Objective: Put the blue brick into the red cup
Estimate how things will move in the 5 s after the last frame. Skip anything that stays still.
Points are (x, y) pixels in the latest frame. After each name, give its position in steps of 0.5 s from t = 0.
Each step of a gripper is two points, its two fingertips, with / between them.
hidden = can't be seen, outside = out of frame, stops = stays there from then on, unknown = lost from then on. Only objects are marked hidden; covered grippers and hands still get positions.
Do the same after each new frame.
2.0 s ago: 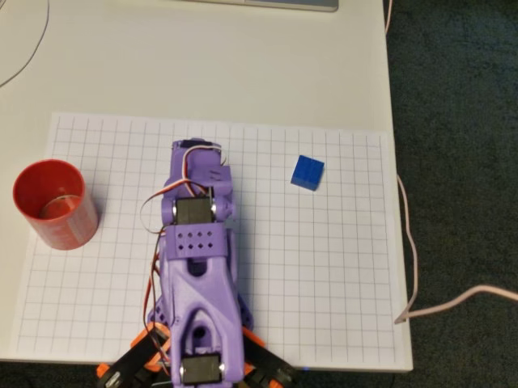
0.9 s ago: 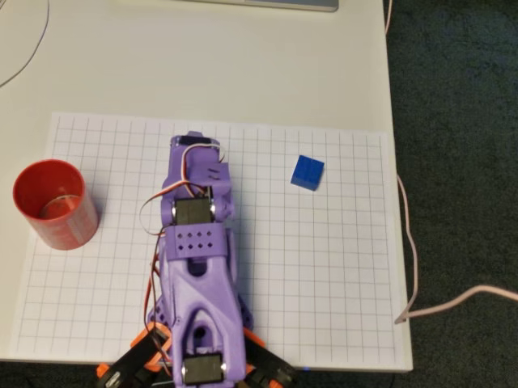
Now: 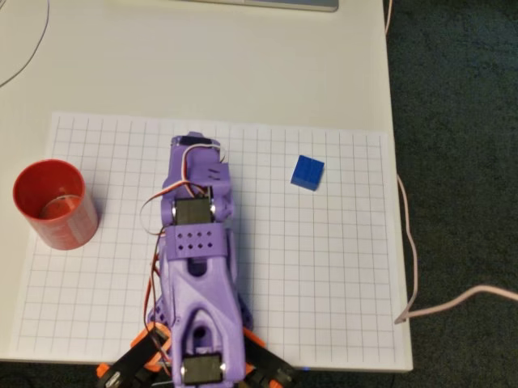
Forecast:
blue brick: (308, 172) (308, 172) (308, 172) (308, 172) (308, 172) (308, 172) (308, 172) (308, 173) (312, 171) (326, 161) hidden
gripper: (192, 142)/(192, 142) (247, 97)/(247, 97) (302, 59)/(302, 59) (334, 118)/(334, 118) (298, 137)/(298, 137) (294, 171)/(294, 171) (297, 179)/(320, 131) (290, 187)/(313, 131) (296, 189)/(316, 138) (303, 182)/(311, 167) (303, 68)/(311, 48)

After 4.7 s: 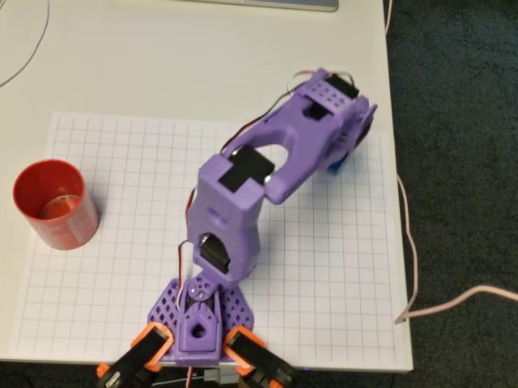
blue brick: (331, 158) hidden hidden hidden hidden hidden hidden (58, 219) stops
gripper: (325, 162)/(336, 146) (220, 42)/(221, 20) (26, 113)/(12, 92) (50, 175)/(36, 154) (43, 200)/(31, 176) (42, 208)/(9, 156) (45, 205)/(15, 154) (43, 177)/(43, 177) (212, 26)/(212, 26) (211, 42)/(211, 42) (196, 104)/(196, 104)

